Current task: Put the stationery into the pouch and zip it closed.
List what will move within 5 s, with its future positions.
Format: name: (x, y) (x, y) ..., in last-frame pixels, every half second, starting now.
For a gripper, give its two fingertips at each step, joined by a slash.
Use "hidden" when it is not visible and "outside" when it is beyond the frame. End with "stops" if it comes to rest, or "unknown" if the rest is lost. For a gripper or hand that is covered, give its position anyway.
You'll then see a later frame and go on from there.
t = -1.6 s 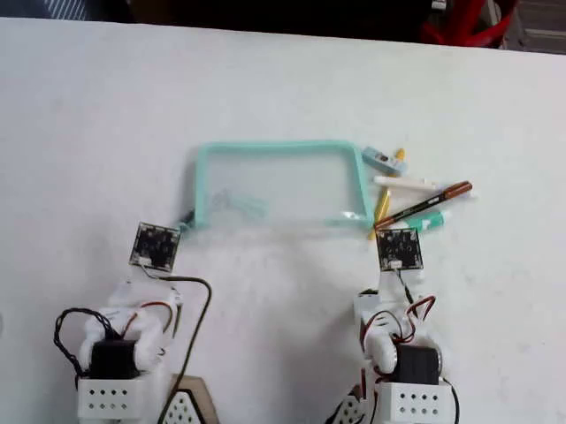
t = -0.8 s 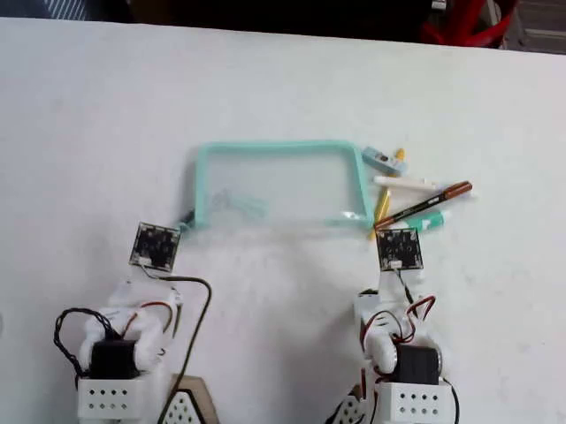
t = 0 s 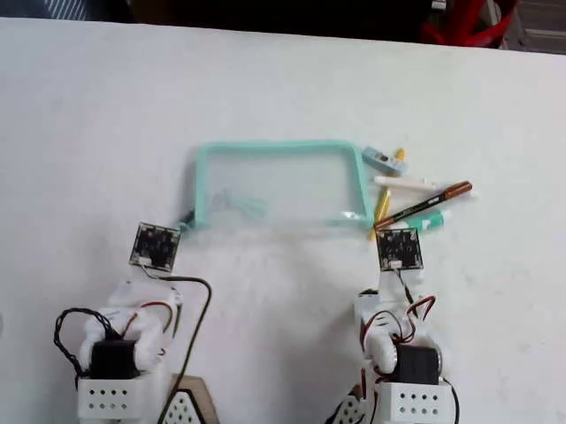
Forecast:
left gripper: (159, 281)/(170, 283) (159, 281)/(170, 283) (159, 281)/(170, 283) (159, 281)/(170, 283) (159, 281)/(170, 283) (159, 281)/(170, 283) (159, 281)/(170, 283) (159, 281)/(170, 283) (161, 281)/(171, 283) (160, 261)/(186, 263) (158, 237)/(205, 237)

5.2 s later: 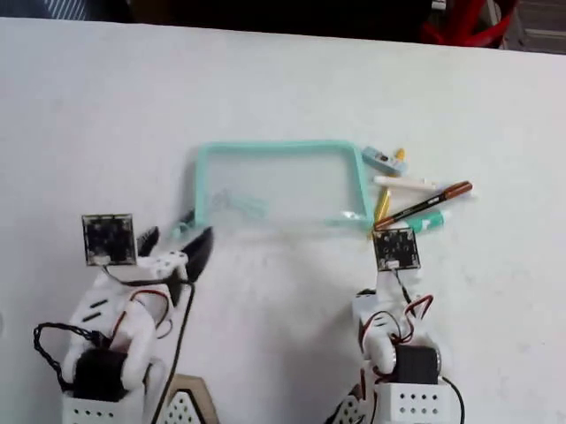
left gripper: (157, 227)/(212, 227) (165, 201)/(222, 185) (188, 228)/(271, 218) (199, 235)/(279, 222) (205, 229)/(284, 216) (209, 223)/(281, 208) (210, 214)/(268, 198) (210, 206)/(256, 188) (210, 199)/(239, 185) (201, 194)/(221, 184) (160, 192)/(202, 178)

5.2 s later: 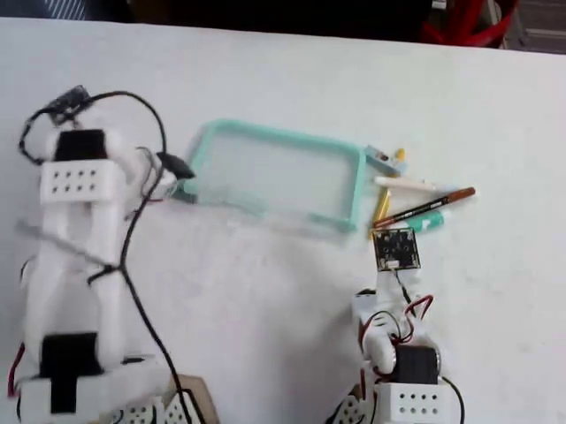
clear pouch with mint trim: (278, 178) (278, 178) (278, 178) (278, 178) (278, 178) (278, 178) (276, 174) (276, 173) (298, 176) (299, 167) (296, 223)
white pen: (426, 186) (426, 186) (426, 186) (426, 186) (426, 186) (426, 186) (426, 186) (426, 187) (427, 193) (432, 198) (432, 198)
left gripper: (143, 191)/(195, 176) (99, 215)/(165, 196) (100, 231)/(159, 208) (105, 232)/(163, 210) (109, 233)/(167, 212) (109, 233)/(165, 213) (111, 234)/(168, 214) (120, 235)/(177, 218) (119, 235)/(175, 216) (99, 226)/(156, 205) (59, 167)/(132, 145)
right gripper: (386, 286)/(365, 290) (325, 260)/(310, 284) (282, 251)/(268, 283) (265, 217)/(253, 250) (249, 183)/(237, 218) (230, 171)/(222, 208) (221, 162)/(216, 192) (220, 160)/(219, 179) (245, 141)/(241, 160) (253, 140)/(247, 165) (264, 229)/(250, 264)

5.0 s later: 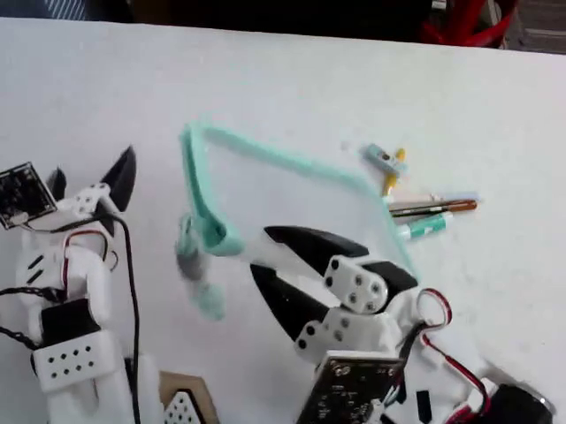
clear pouch with mint trim: (296, 223) (324, 224) (326, 247) (301, 281) (299, 290) (301, 293) (299, 293) (301, 288) (301, 287) (279, 285) (248, 274)
left gripper: (59, 167)/(132, 145) (120, 196)/(198, 234) (159, 219)/(242, 288) (167, 229)/(253, 292) (190, 240)/(258, 313) (197, 244)/(257, 319) (190, 239)/(259, 307) (198, 221)/(271, 285) (198, 219)/(277, 291) (174, 250)/(242, 336) (157, 261)/(233, 340)
right gripper: (264, 229)/(250, 264) (295, 240)/(280, 277) (302, 274)/(291, 314) (274, 319)/(274, 362) (255, 332)/(257, 375) (248, 330)/(249, 373) (248, 327)/(248, 370) (248, 326)/(249, 369) (243, 322)/(244, 366) (239, 278)/(239, 325) (242, 255)/(245, 298)

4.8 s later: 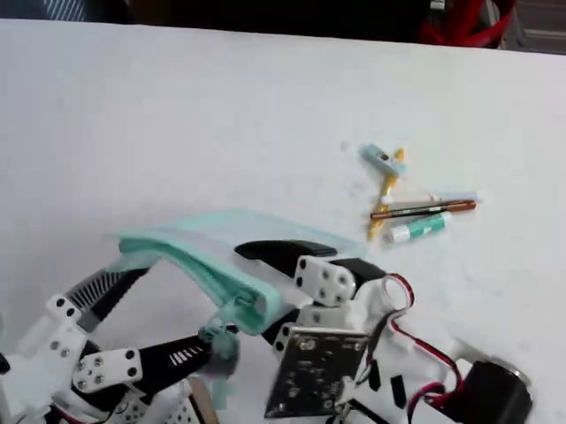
clear pouch with mint trim: (246, 269) (251, 282) (250, 298) (246, 311) (240, 301) (258, 250) (258, 203) (221, 155) (244, 161) (266, 167) (275, 170)
left gripper: (157, 261)/(228, 340) (155, 262)/(241, 340) (146, 257)/(230, 348) (144, 254)/(220, 358) (179, 254)/(228, 351) (209, 224)/(221, 276) (210, 203)/(226, 231) (187, 199)/(215, 192) (210, 200)/(233, 198) (232, 202)/(251, 205) (241, 202)/(258, 208)
right gripper: (234, 249)/(239, 295) (253, 265)/(254, 302) (252, 285)/(253, 318) (245, 303)/(246, 331) (234, 292)/(238, 316) (250, 223)/(242, 254) (302, 135)/(250, 231) (367, 98)/(296, 168) (380, 120)/(309, 157) (392, 141)/(322, 146) (387, 153)/(304, 147)

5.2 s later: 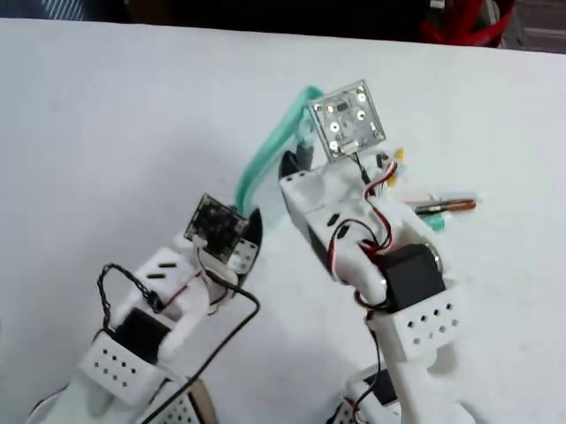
clear pouch with mint trim: (275, 170) (270, 165) (266, 163) (273, 165) (272, 170) (275, 169) (271, 174) (275, 172) (265, 192) (273, 201) (272, 202)
left gripper: (241, 202)/(258, 208) (238, 201)/(256, 206) (237, 201)/(256, 205) (242, 205)/(275, 216) (235, 182)/(270, 185) (240, 185)/(266, 183) (238, 191)/(259, 193) (240, 192)/(257, 197) (225, 215)/(254, 213) (230, 215)/(257, 214) (232, 213)/(258, 214)
right gripper: (380, 155)/(288, 151) (345, 140)/(279, 139) (296, 135)/(278, 140) (302, 139)/(284, 150) (302, 147)/(284, 158) (304, 148)/(287, 160) (270, 198)/(256, 212) (268, 211)/(255, 227) (310, 173)/(291, 185) (329, 148)/(312, 155) (333, 146)/(317, 152)

